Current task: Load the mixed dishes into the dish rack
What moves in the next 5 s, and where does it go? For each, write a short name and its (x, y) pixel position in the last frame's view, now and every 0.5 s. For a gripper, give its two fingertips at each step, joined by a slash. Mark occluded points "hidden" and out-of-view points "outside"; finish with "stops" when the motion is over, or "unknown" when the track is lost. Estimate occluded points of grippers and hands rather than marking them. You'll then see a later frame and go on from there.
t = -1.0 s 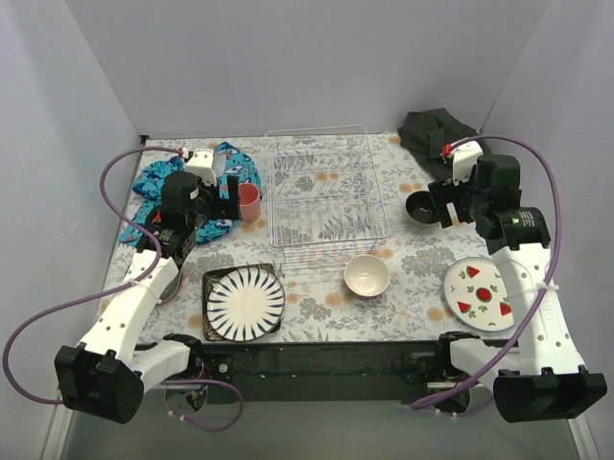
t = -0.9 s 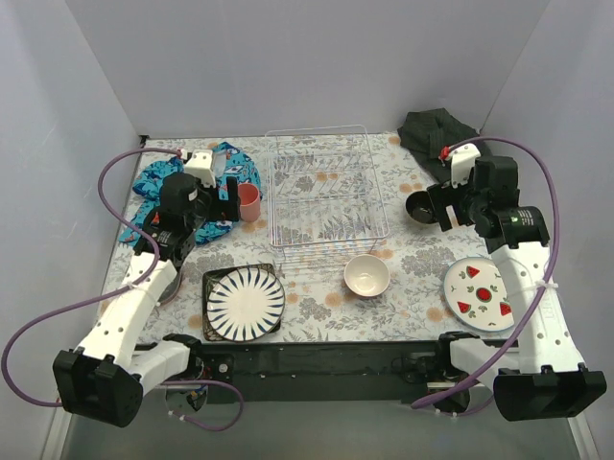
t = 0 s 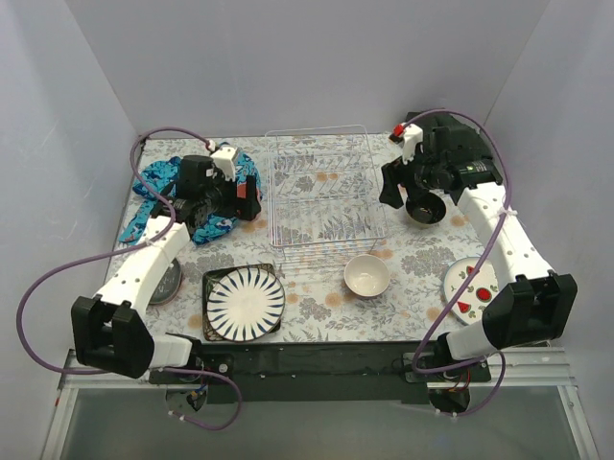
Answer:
pink cup: (248, 202) (248, 202) (248, 202) (248, 202) hidden hidden (279, 163) (291, 159) (306, 169) (311, 169) (307, 153)
robot's left gripper: (230, 202)/(261, 207) (237, 199)/(257, 206) (241, 195)/(256, 202) (247, 201)/(255, 206) (252, 207)/(253, 208) (259, 153)/(261, 155) (288, 174)/(289, 176) (301, 173)/(302, 175) (317, 186)/(318, 188) (319, 186)/(320, 188) (311, 180)/(324, 207)
robot's right gripper: (380, 198)/(399, 184) (372, 192)/(392, 180) (372, 191)/(392, 179) (373, 197)/(394, 186) (367, 179)/(388, 170) (344, 128)/(358, 131) (338, 133)/(345, 152) (318, 143)/(324, 162) (314, 143)/(319, 161) (313, 149)/(317, 162) (308, 135)/(314, 142)

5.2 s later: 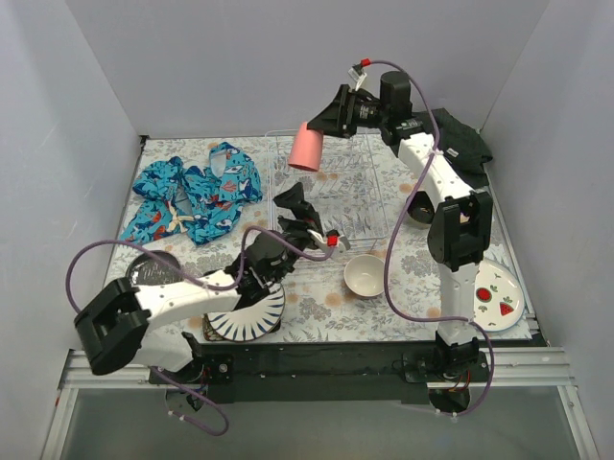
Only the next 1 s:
pink cup: (306, 148) (322, 136) (337, 134)
robot's left gripper: (303, 183)/(319, 212) (266, 165)/(298, 193) (241, 182)/(274, 200)
robot's right gripper: (309, 125)/(315, 130) (324, 105)/(338, 101) (333, 120)/(349, 114)

